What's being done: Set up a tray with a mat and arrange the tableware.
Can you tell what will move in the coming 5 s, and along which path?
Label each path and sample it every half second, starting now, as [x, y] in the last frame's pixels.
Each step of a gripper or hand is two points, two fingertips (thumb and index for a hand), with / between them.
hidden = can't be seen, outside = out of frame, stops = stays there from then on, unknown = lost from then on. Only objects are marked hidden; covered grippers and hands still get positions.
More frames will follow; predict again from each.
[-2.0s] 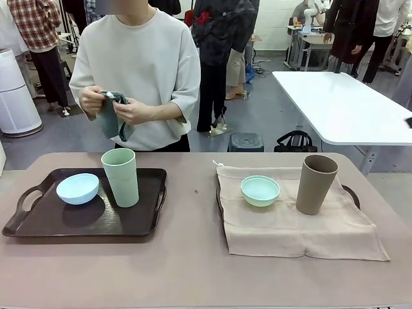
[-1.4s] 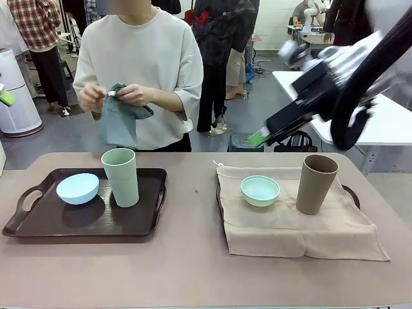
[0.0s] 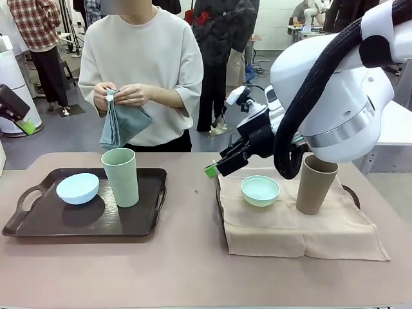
teal cloth mat: [122, 120] [125, 119] [124, 122] [115, 122] [108, 115] [112, 108] [121, 113] [122, 117] [122, 120] [122, 122] [124, 126]
hand on the left: [114, 88]/[108, 94] [110, 90]/[106, 96] [93, 89]/[89, 96] [72, 80]/[63, 83] [79, 67]/[70, 70] [102, 65]/[95, 70] [113, 71]/[111, 76] [111, 78]/[110, 83] [106, 84]/[105, 90] [100, 91]/[101, 97] [112, 98]/[108, 104]
hand on the right: [120, 89]/[114, 96] [130, 92]/[126, 98] [149, 98]/[148, 103] [168, 108]/[167, 114] [157, 106]/[153, 112] [132, 86]/[128, 91] [125, 78]/[120, 82] [130, 82]/[125, 88] [137, 90]/[133, 96] [144, 97]/[140, 104] [138, 103]/[137, 109]
robot's left gripper: [31, 131]/outside [52, 157]/[20, 151] [47, 158]/[17, 154] [49, 158]/[19, 154] [49, 159]/[19, 155] [47, 175]/[23, 167] [54, 180]/[32, 171] [67, 178]/[43, 170] [72, 181]/[48, 174] [72, 185]/[48, 178] [75, 185]/[51, 180]
robot's right gripper: [221, 158]/[207, 173] [161, 176]/[156, 204] [141, 180]/[134, 202] [145, 172]/[136, 193] [144, 173]/[135, 194] [151, 171]/[143, 191] [145, 173]/[135, 192] [137, 176]/[128, 195] [134, 172]/[125, 191] [131, 171]/[122, 189] [124, 169]/[114, 188]

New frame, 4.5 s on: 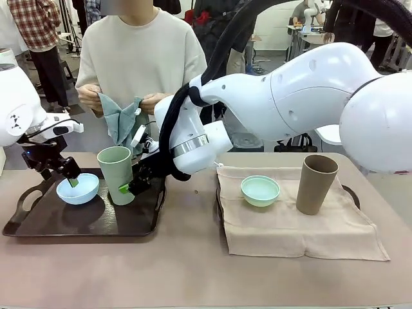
light blue bowl: [78, 189] [78, 189] [78, 189] [69, 172] [61, 155] [54, 140] [51, 129] stops
tall green cup: [117, 175] [116, 175] [114, 176] [109, 156] [105, 135] [101, 119] [103, 116] stops
teal cloth mat: [122, 122] [124, 126] [126, 129] [123, 123] [119, 117] [114, 119] [105, 150] [92, 180] [87, 197] [87, 206] [88, 215]
hand on the left: [100, 91]/[101, 97] [112, 98]/[108, 104] [124, 105]/[116, 110] [98, 95]/[90, 98] [72, 84]/[63, 85] [49, 85]/[41, 85] [34, 131]/[31, 136] [11, 168]/[10, 175] [13, 179]/[10, 186] [34, 173]/[27, 181] [55, 168]/[44, 175]
hand on the right: [144, 97]/[140, 104] [138, 103]/[137, 109] [133, 108]/[135, 114] [136, 100]/[135, 105] [140, 92]/[136, 96] [146, 94]/[142, 99] [165, 137]/[166, 145] [162, 176]/[164, 185] [159, 186]/[162, 194] [162, 177]/[166, 185] [164, 167]/[169, 176]
robot's left gripper: [72, 185]/[48, 178] [75, 185]/[51, 180] [68, 187]/[64, 187] [71, 185]/[62, 184] [60, 174]/[58, 173] [34, 128]/[31, 128] [32, 120]/[30, 120] stops
robot's right gripper: [131, 171]/[122, 189] [124, 169]/[114, 188] [113, 176]/[110, 182] [113, 176]/[110, 182] [116, 162]/[108, 179] [108, 110]/[95, 130] stops

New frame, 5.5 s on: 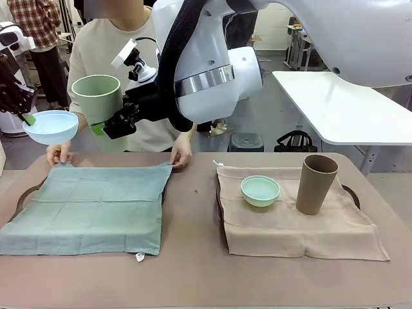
light blue bowl: [51, 127] [51, 127] [51, 127] [57, 166] [65, 174] [74, 172] [81, 172] [83, 180] [85, 185] [87, 189] [86, 189]
tall green cup: [101, 114] [101, 114] [101, 114] [120, 142] [122, 169] [124, 169] [127, 170] [129, 174] [128, 177] stops
hand on the right: [171, 163]/[173, 167] [181, 151]/[185, 155] [187, 154]/[191, 160] outside outside outside outside outside outside outside outside
robot's left gripper: [31, 123]/[30, 123] [31, 123]/[30, 123] [31, 123]/[30, 123] [38, 159]/[36, 159] [46, 171]/[45, 171] [52, 168]/[51, 168] [64, 170]/[63, 170] [66, 177]/[65, 177] [69, 181]/[68, 181] [75, 185]/[64, 184] [76, 178]/[58, 177]
robot's right gripper: [109, 110]/[96, 130] [109, 110]/[96, 130] [110, 110]/[96, 130] [124, 137]/[112, 154] [127, 164]/[116, 181] [128, 163]/[118, 180] [130, 164]/[121, 182] [132, 168]/[124, 187] [131, 171]/[123, 190] [132, 169]/[124, 190] [133, 168]/[123, 189]

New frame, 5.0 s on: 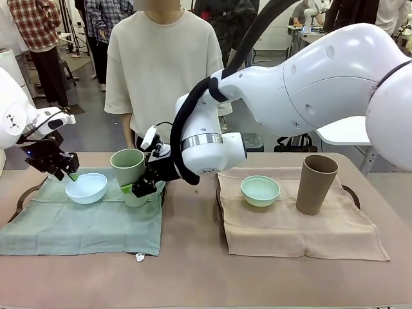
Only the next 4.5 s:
robot's left gripper: [76, 178]/[58, 177] [69, 166]/[48, 165] [62, 160]/[40, 158] [62, 151]/[39, 143] [63, 137]/[39, 127] [64, 144]/[40, 135] [64, 144]/[40, 134] [53, 143]/[27, 137] [33, 131]/[10, 138] outside
robot's right gripper: [133, 168]/[123, 189] [149, 170]/[136, 187] [189, 188]/[173, 205] [216, 150]/[193, 163] [237, 128]/[202, 137] [239, 128]/[204, 137] [238, 128]/[204, 137] [274, 119]/[239, 122] [362, 119]/[327, 110] [400, 103]/[383, 68]

